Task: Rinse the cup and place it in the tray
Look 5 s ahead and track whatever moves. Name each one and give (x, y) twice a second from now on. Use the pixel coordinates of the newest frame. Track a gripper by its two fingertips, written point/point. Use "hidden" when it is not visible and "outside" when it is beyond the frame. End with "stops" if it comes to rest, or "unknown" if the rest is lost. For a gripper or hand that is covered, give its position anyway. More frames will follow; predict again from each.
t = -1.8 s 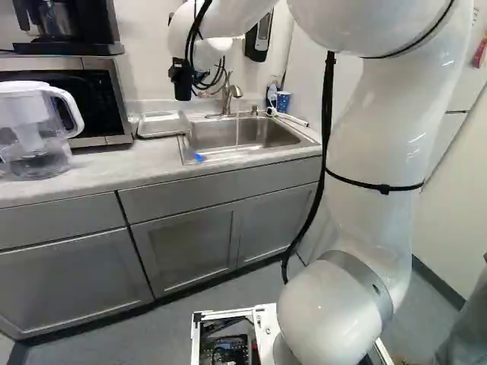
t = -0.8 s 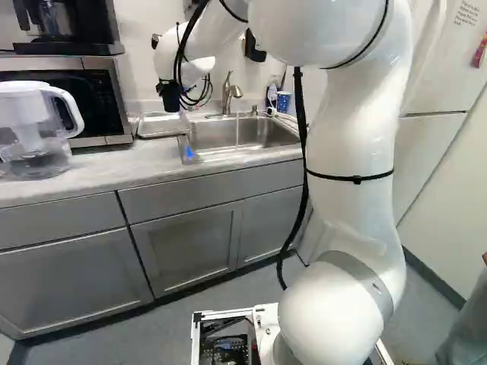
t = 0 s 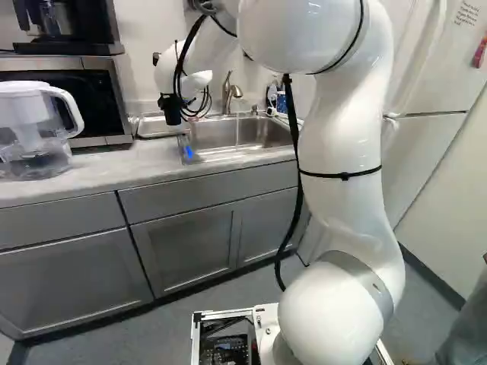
black robot gripper: (161, 106)/(183, 104) (161, 110)/(183, 109) (158, 107)/(186, 105) (155, 103)/(188, 102) (152, 98)/(191, 97) (151, 89)/(194, 88) (158, 81)/(201, 80) (170, 73)/(213, 73) (183, 72)/(226, 72) (196, 68)/(237, 68) (205, 63)/(245, 63)

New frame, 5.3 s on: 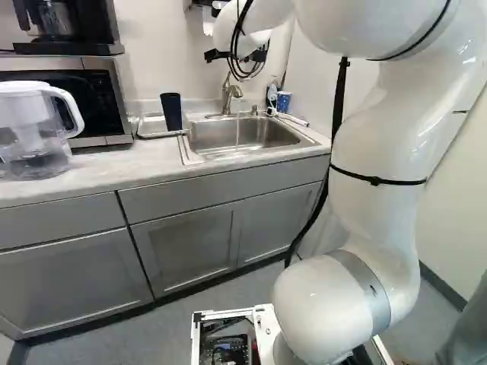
black robot gripper: (208, 62)/(248, 62) (208, 62)/(247, 62) (208, 62)/(247, 62) (208, 62)/(246, 63) (207, 67)/(245, 68) (206, 67)/(243, 68) stops

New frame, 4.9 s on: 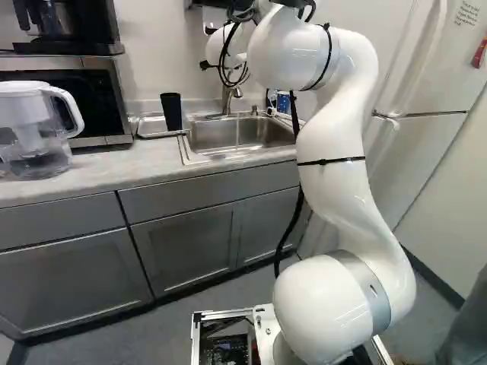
black robot gripper: (202, 68)/(239, 68) (203, 71)/(240, 70) (203, 73)/(240, 71) (204, 76)/(240, 74) (204, 77)/(240, 75) (202, 77)/(240, 76) (201, 78)/(239, 78) (199, 79)/(238, 79) (199, 79)/(238, 80) (203, 83)/(243, 84) (215, 90)/(253, 93)

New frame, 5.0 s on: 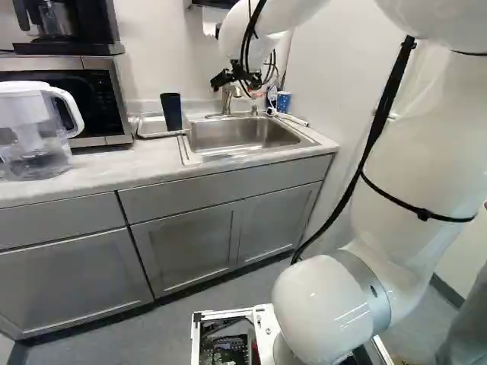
dark blue cup: (172, 111) (172, 111) (172, 111) (172, 111) (171, 110) (170, 106) (169, 103) stops
metal faucet handle: (229, 81) (229, 81) (229, 81) (228, 81) (226, 80) (223, 79) (219, 79) stops
black robot gripper: (215, 90)/(253, 93) (221, 95)/(259, 96) (224, 97)/(262, 97) (224, 97)/(262, 97) (224, 97)/(262, 97) (224, 97)/(262, 97) (224, 97)/(262, 97) (224, 97)/(262, 97) (225, 99)/(263, 101) (227, 107)/(265, 110) (229, 116)/(269, 121)

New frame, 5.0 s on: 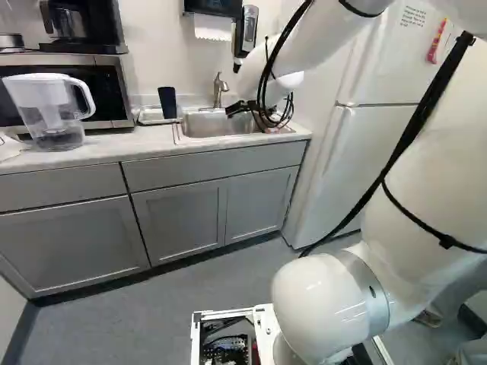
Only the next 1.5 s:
black robot gripper: (229, 116)/(269, 121) (234, 133)/(276, 141) (239, 150)/(284, 162) (244, 162)/(292, 177)

